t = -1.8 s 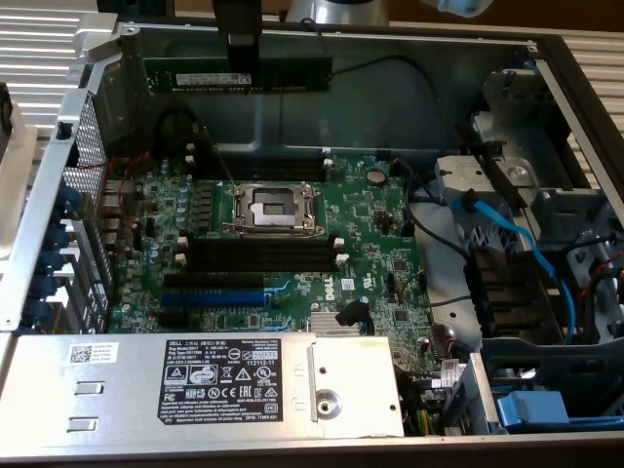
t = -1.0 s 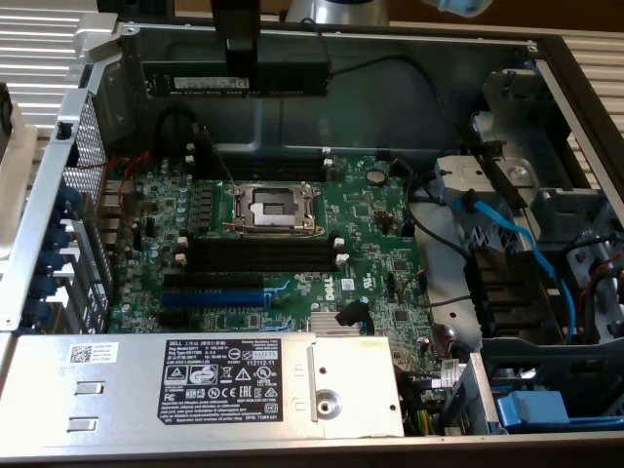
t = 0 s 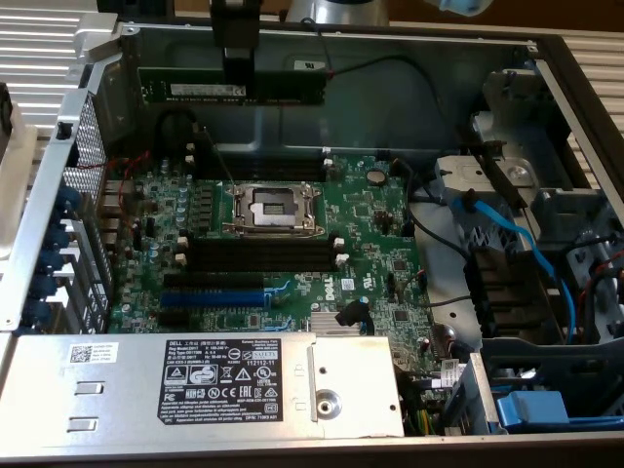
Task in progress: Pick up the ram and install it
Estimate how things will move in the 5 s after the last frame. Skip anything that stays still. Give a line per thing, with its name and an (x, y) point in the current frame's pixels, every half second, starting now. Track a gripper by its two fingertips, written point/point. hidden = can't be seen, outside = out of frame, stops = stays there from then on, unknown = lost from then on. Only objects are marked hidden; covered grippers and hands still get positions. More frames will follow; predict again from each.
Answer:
green RAM stick: (232, 86) (242, 95) (252, 104) (254, 110) (257, 117) (258, 123) (258, 128) (260, 135) (263, 142) (265, 149) (266, 157)
gripper: (236, 83)/(236, 85) (254, 91)/(254, 93) (256, 101)/(256, 102) (257, 108)/(257, 109) (260, 116)/(260, 117) (261, 119)/(261, 121) (261, 125)/(261, 127) (261, 131)/(261, 133) (261, 139)/(261, 141) (267, 148)/(267, 150) (268, 154)/(269, 156)

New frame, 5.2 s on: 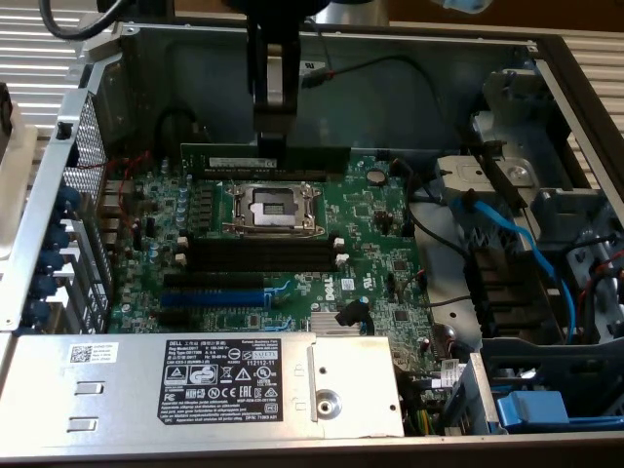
green RAM stick: (266, 160) (265, 170) (266, 179) (267, 188) (268, 192) (269, 196) (270, 200) (271, 204) (271, 206) stops
gripper: (269, 157)/(269, 159) (269, 169)/(269, 170) (269, 177)/(270, 179) (271, 187)/(271, 189) (273, 193)/(274, 195) (274, 199)/(274, 200) (275, 201)/(276, 203) (275, 204)/(275, 206) (275, 207)/(275, 209) stops

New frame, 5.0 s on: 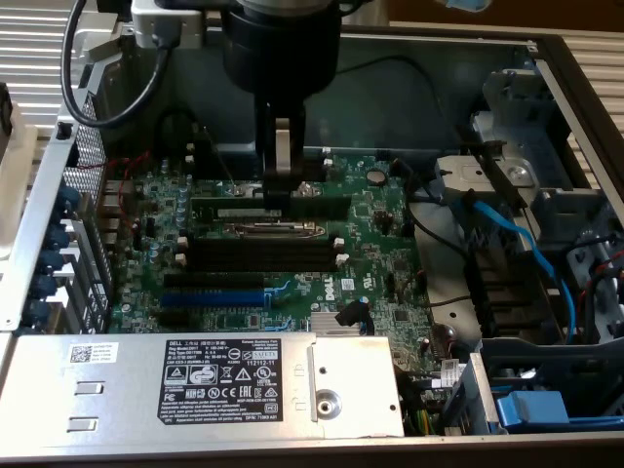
green RAM stick: (271, 210) (271, 212) (271, 214) (270, 217) (270, 219) (269, 223) (269, 226) (267, 229) stops
gripper: (275, 210)/(275, 212) (275, 213)/(275, 215) (275, 215)/(275, 217) (274, 217)/(274, 219) (274, 222)/(274, 223) (273, 226)/(273, 228) (273, 229)/(273, 231) (272, 231)/(272, 233) (271, 233)/(271, 235) stops

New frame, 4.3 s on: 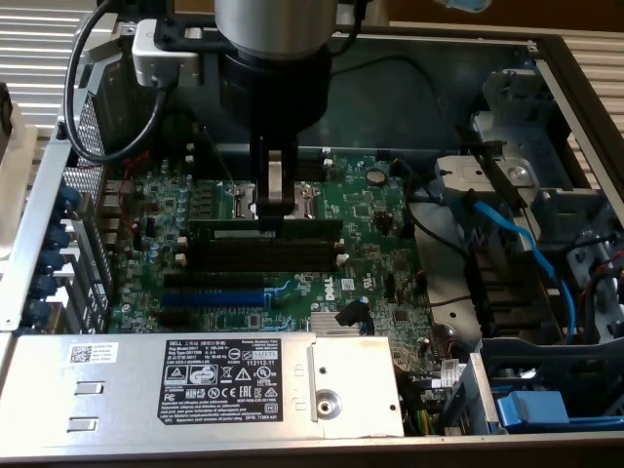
green RAM stick: (265, 231) (265, 233) (265, 235) (264, 236) (264, 238) (264, 239) stops
gripper: (270, 234)/(270, 236) (270, 236)/(270, 238) (269, 238)/(269, 240) (269, 239)/(269, 241) (269, 241)/(269, 243) (269, 242)/(269, 244) stops

